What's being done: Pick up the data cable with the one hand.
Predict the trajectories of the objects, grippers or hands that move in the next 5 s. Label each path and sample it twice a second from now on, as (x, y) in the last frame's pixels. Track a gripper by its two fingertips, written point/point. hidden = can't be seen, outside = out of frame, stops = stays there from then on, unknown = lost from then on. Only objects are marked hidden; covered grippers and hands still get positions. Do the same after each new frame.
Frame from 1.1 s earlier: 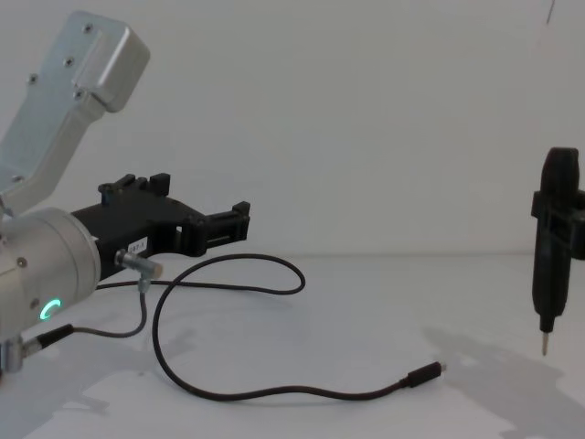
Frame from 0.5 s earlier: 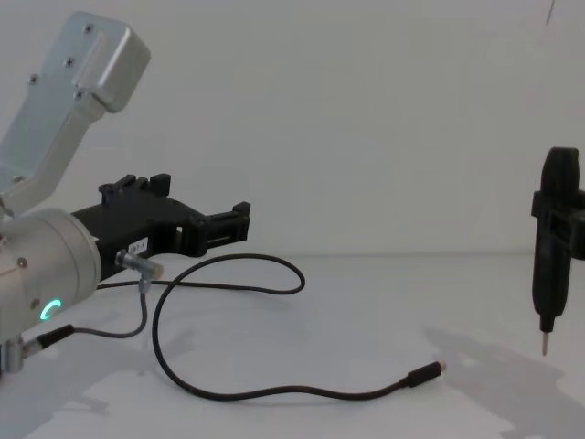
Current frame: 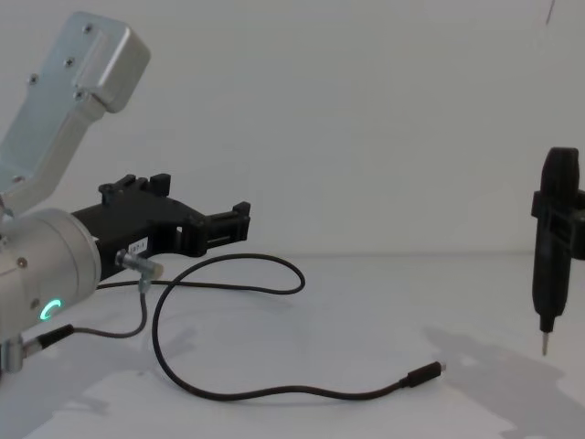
black data cable: (245, 335) (245, 335) (245, 335) (245, 335) (245, 335) (245, 335) (245, 335) (245, 335) (245, 335) (241, 331) (235, 326)
left gripper: (243, 210)/(162, 182) (244, 217)/(165, 187) (244, 241)/(173, 200) (242, 279)/(184, 227) (260, 313)/(211, 259) (293, 334)/(250, 281) (309, 351)/(269, 298) (316, 368)/(278, 314) (321, 386)/(284, 330) (316, 385)/(290, 342) (310, 380)/(295, 352)

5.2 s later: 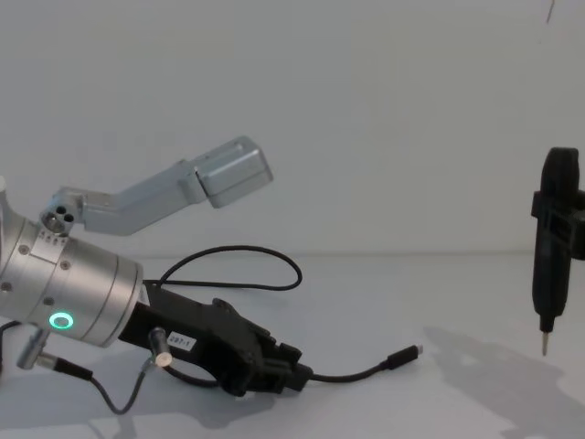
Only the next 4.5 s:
black data cable: (233, 324) (221, 322) (229, 306) (236, 290) (240, 276) (241, 274) stops
black voltage tester pen: (554, 241) (556, 238) (576, 150) (574, 121) (568, 98) (542, 103) (517, 108) (496, 112) stops
left gripper: (307, 378)/(297, 357) (301, 370)/(297, 362) (316, 342)/(313, 335) (327, 310)/(324, 303) (336, 284)/(334, 276) (337, 281)/(334, 273) (338, 278)/(335, 270) stops
right gripper: (537, 205)/(559, 200) (538, 202)/(561, 198) (568, 105)/(583, 108) (571, 70)/(583, 75) (568, 43)/(580, 50) (539, 53)/(554, 59) (511, 63)/(527, 67) (489, 71)/(506, 74) (487, 72)/(504, 76) (485, 74)/(503, 78)

